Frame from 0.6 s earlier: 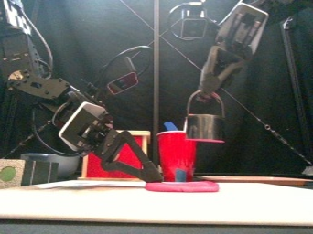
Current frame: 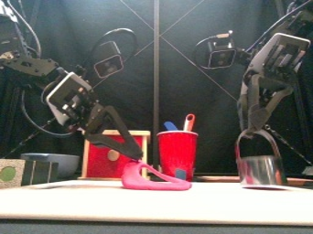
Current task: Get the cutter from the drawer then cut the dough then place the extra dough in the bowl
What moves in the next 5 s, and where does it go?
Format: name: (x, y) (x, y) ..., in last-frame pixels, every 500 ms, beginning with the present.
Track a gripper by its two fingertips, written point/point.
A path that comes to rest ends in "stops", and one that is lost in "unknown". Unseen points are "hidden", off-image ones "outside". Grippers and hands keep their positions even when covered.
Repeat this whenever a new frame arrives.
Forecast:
pink dough: (154, 178) (154, 181) (155, 184) (155, 185) (155, 185) (154, 184) (151, 157) (133, 102) (93, 95) (66, 123) (55, 139)
robot's left gripper: (133, 143)/(132, 140) (139, 137)/(138, 133) (131, 153)/(127, 147) (142, 160)/(137, 155) (144, 168)/(138, 168) (142, 171)/(136, 171) (150, 128)/(146, 124) (133, 67)/(130, 59) (89, 76)/(90, 71) (70, 105)/(70, 101) (60, 118)/(61, 113)
robot's right gripper: (253, 119)/(244, 131) (228, 98)/(218, 119) (206, 103)/(199, 120) (207, 113)/(201, 128) (210, 117)/(204, 131) (211, 117)/(204, 132) (211, 118)/(205, 133) (213, 119)/(206, 134) (215, 122)/(208, 136) (219, 125)/(211, 139) (219, 126)/(212, 140)

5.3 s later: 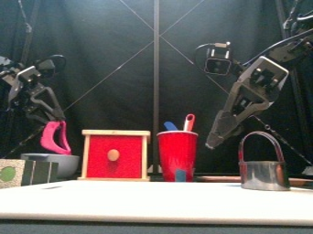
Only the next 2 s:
robot's left gripper: (57, 122)/(62, 111) (56, 123)/(66, 109) (49, 131)/(61, 116) (52, 127)/(62, 115) (74, 90)/(72, 80)
robot's right gripper: (219, 126)/(212, 140) (219, 127)/(212, 140) (220, 127)/(213, 141) (218, 125)/(211, 139) (187, 101)/(182, 112)

